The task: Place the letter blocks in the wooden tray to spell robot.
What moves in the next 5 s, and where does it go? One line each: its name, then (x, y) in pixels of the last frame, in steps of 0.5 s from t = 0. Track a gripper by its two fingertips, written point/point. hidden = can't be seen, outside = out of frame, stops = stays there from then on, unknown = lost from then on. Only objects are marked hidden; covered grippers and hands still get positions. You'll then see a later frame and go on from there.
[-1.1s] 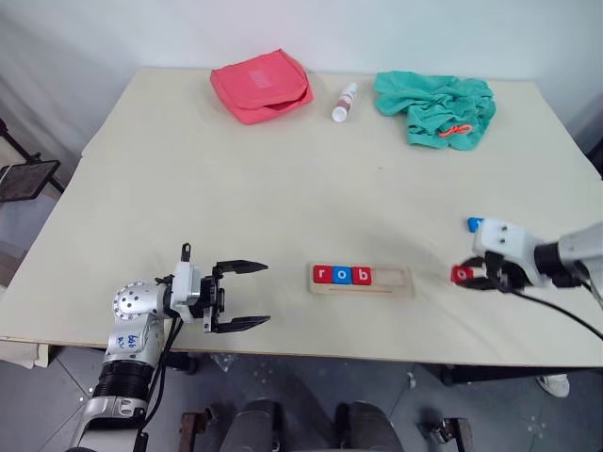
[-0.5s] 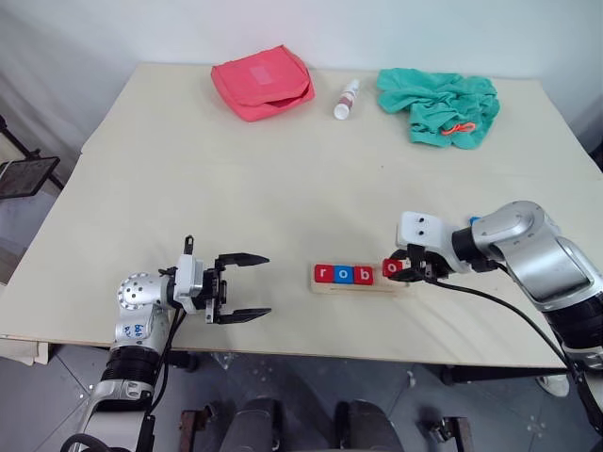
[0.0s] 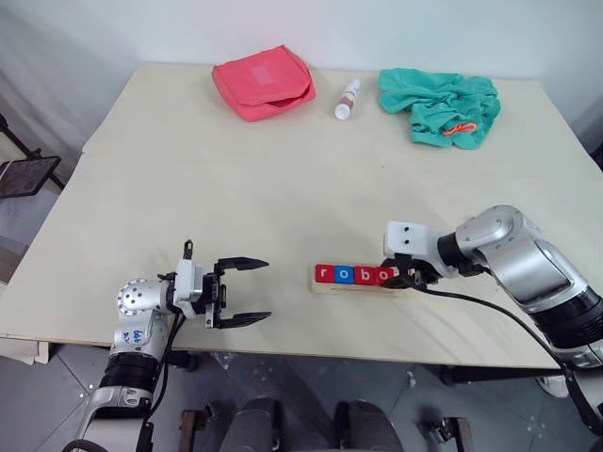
blue letter t block: hidden hidden (481, 225) (481, 225) (481, 225) (481, 225) (490, 231) (474, 263) (461, 285) (453, 289) (452, 290)
left gripper: (269, 264)/(272, 313) (269, 263)/(273, 312) (273, 261)/(276, 310) (279, 256)/(281, 305) stops
right gripper: (381, 285)/(381, 266) (379, 298)/(379, 255) (402, 284)/(417, 247) (460, 249)/(517, 227) (480, 229)/(524, 222) (464, 221)/(492, 219) (475, 228)/(499, 226) (459, 258)/(484, 257) (446, 280)/(471, 279) (442, 291)/(464, 279) (447, 306)/(462, 273)

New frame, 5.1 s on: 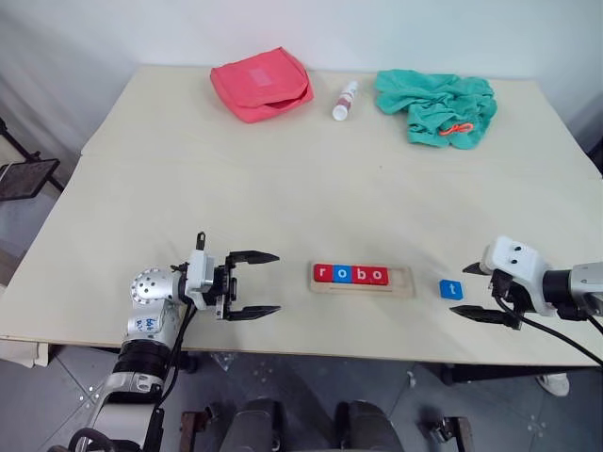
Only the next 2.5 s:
blue letter t block: (452, 290) (449, 286) (431, 266) (408, 274) (401, 276) (401, 278)
right gripper: (449, 309)/(462, 271) (446, 308)/(448, 272) (428, 277)/(431, 255) (405, 284)/(406, 264) (397, 290)/(397, 261) (396, 298)/(393, 257)

